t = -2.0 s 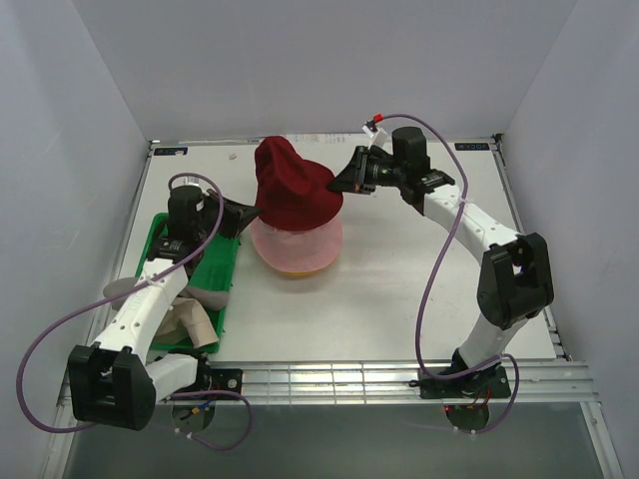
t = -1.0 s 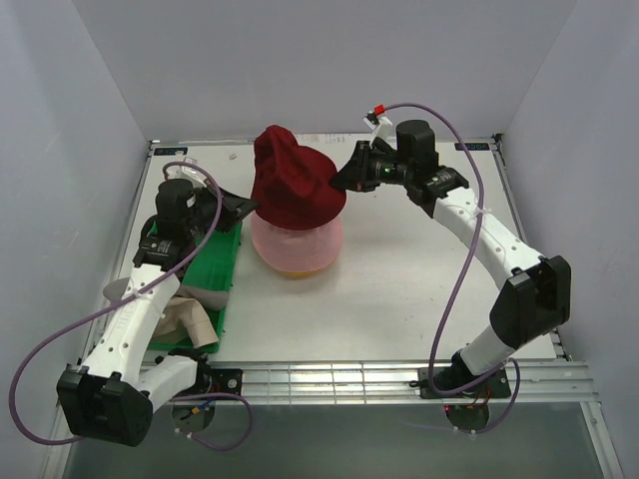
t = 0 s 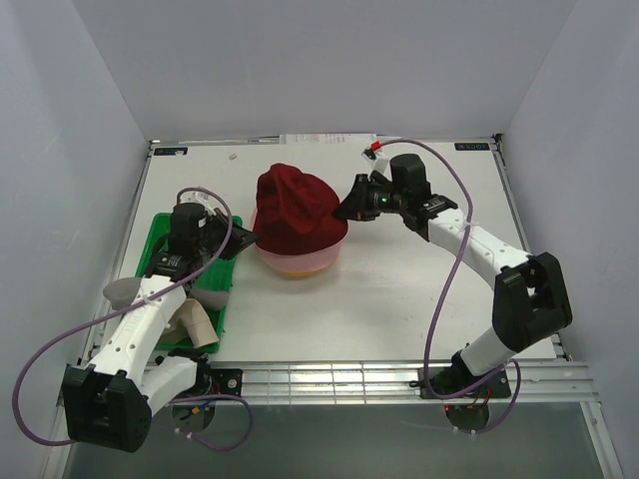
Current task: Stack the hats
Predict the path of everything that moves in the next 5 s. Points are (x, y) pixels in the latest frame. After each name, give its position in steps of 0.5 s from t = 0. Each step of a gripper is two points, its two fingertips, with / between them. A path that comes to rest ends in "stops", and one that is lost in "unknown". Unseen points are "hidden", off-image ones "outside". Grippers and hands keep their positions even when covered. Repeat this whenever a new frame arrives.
robot's left gripper: (256, 235)/(256, 235) (256, 242)/(256, 242) (255, 240)/(255, 240) (255, 240)/(255, 240) (255, 239)/(255, 239) (256, 238)/(256, 238) (256, 239)/(256, 239) (255, 242)/(255, 242) (256, 246)/(256, 246) (255, 247)/(255, 247) (252, 250)/(257, 246)
robot's right gripper: (334, 213)/(334, 213) (331, 217)/(331, 217) (334, 214)/(340, 216) (334, 194)/(341, 199) (328, 186)/(333, 193) (327, 187)/(331, 193) (327, 189)/(327, 189) (329, 198)/(329, 198) (330, 205)/(330, 205) (330, 206)/(330, 206) (333, 203)/(336, 206)

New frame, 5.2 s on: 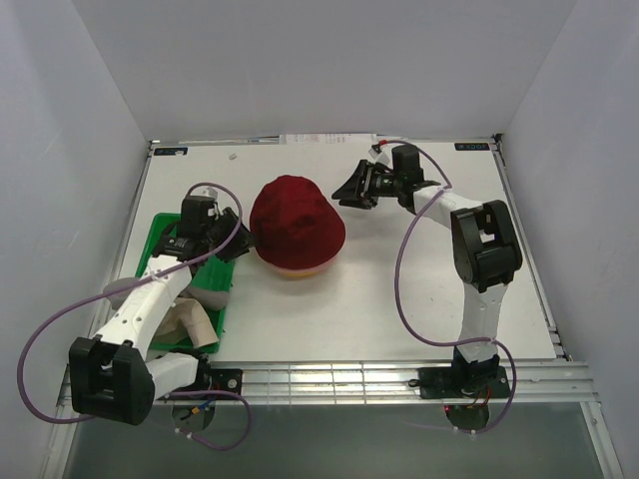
robot's left gripper: (248, 248)/(259, 241) (235, 226)/(245, 218) (242, 214)/(253, 203) (250, 210)/(259, 200) (251, 215)/(258, 207) (250, 217)/(258, 208) (244, 209)/(254, 199) (254, 206)/(260, 199) (257, 206)/(257, 206) (257, 216)/(257, 216) (257, 219)/(257, 219)
robot's right gripper: (333, 196)/(339, 202) (353, 203)/(361, 212) (342, 226)/(349, 236) (333, 228)/(338, 236) (338, 233)/(338, 233) (339, 222)/(339, 222) stops

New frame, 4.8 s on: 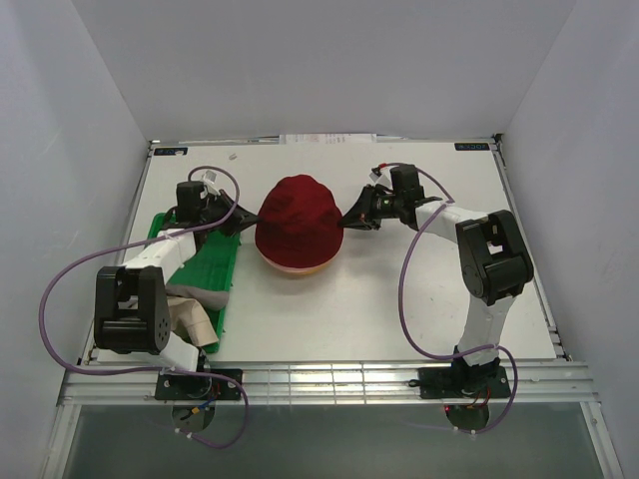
robot's left gripper: (257, 220)/(257, 220) (255, 217)/(255, 217) (247, 228)/(254, 222) (247, 231)/(255, 224) (258, 257)/(267, 245) (266, 254)/(271, 248) (268, 253)/(268, 253) (267, 251)/(267, 251) (266, 249)/(266, 249) (265, 242)/(265, 242) (265, 236)/(265, 236)
robot's right gripper: (340, 224)/(340, 224) (342, 223)/(342, 223) (344, 223)/(344, 223) (345, 228)/(345, 228) (341, 234)/(341, 234) (339, 237)/(339, 237) (338, 237)/(338, 237) (338, 237)/(338, 238) (346, 226)/(351, 231) (342, 187)/(348, 193) (337, 194)/(342, 199)

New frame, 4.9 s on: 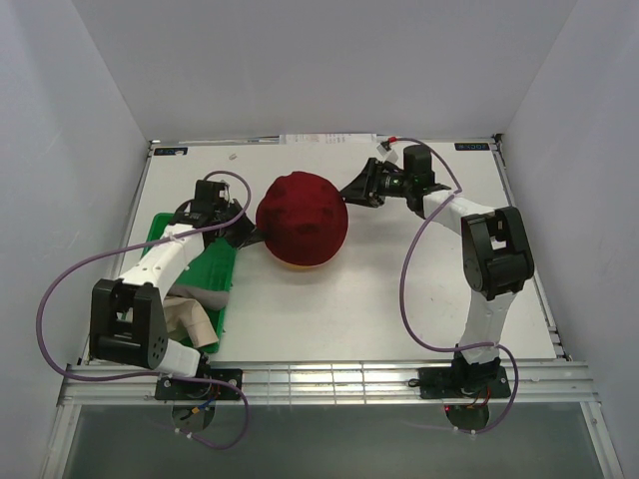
robot's left gripper: (265, 236)/(265, 236) (265, 236)/(265, 236) (265, 236)/(265, 236) (266, 237)/(266, 237) (268, 241)/(268, 241) (261, 241)/(266, 236) (244, 230)/(256, 222) (176, 268)/(194, 243) (170, 281)/(187, 253) (172, 293)/(187, 265) (178, 297)/(188, 278)
robot's right gripper: (338, 194)/(344, 199) (334, 197)/(339, 202) (333, 197)/(337, 201) (335, 203)/(335, 203) (337, 207)/(337, 207) (339, 205)/(341, 206) (345, 195)/(353, 202) (353, 198)/(362, 204) (353, 208)/(362, 214) (354, 214)/(363, 220) (354, 216)/(362, 222)

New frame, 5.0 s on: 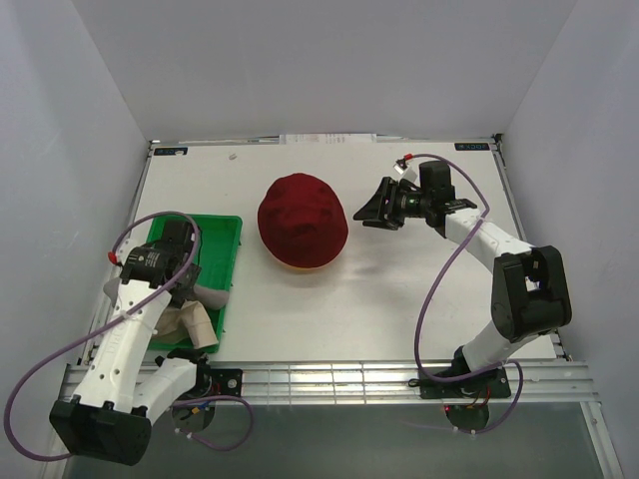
grey bucket hat: (165, 293) (177, 265) (200, 209) (233, 166) (252, 145) (257, 149) (261, 155) (272, 162) (272, 173) (282, 181) (284, 180)
robot's left gripper: (178, 296)/(187, 279) (182, 255)/(182, 255) (197, 177)/(197, 177) (247, 119)/(247, 119) (256, 115)/(256, 115) (264, 121)/(264, 121) (268, 132)/(268, 132) (266, 145)/(266, 145) (265, 154)/(265, 154) (271, 177)/(271, 177) (280, 166)/(280, 166)
robot's right gripper: (354, 217)/(362, 222) (354, 217)/(362, 222) (352, 186)/(360, 191) (330, 135)/(337, 144) (296, 130)/(301, 147) (291, 129)/(294, 151) (290, 136)/(291, 146) (289, 141)/(289, 141) (293, 166)/(293, 166) (301, 166)/(301, 166) (312, 165)/(312, 165)

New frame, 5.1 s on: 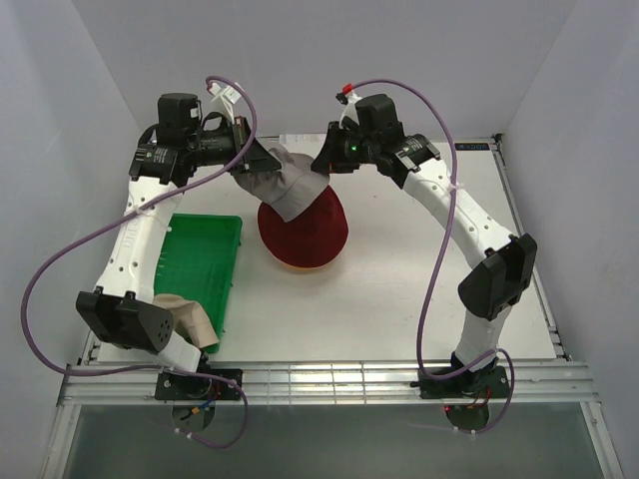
grey bucket hat: (284, 180) (295, 176) (306, 170) (311, 170) stops
robot's left gripper: (281, 165)/(281, 165) (286, 158)/(288, 157) (282, 157)/(294, 152) (265, 163)/(281, 158) (257, 205)/(275, 194) (261, 207)/(278, 195) (270, 208)/(285, 195) (277, 204)/(288, 193) (279, 200)/(283, 197) (279, 197)/(279, 197) (277, 193)/(277, 193)
robot's right gripper: (313, 166)/(313, 166) (328, 176)/(328, 176) (341, 172)/(341, 172) (344, 178)/(344, 178) (346, 181)/(346, 181) (347, 184)/(347, 184) (347, 184)/(347, 184) (347, 184)/(347, 184) (347, 183)/(347, 183) (349, 182)/(349, 182) (350, 173)/(350, 173)

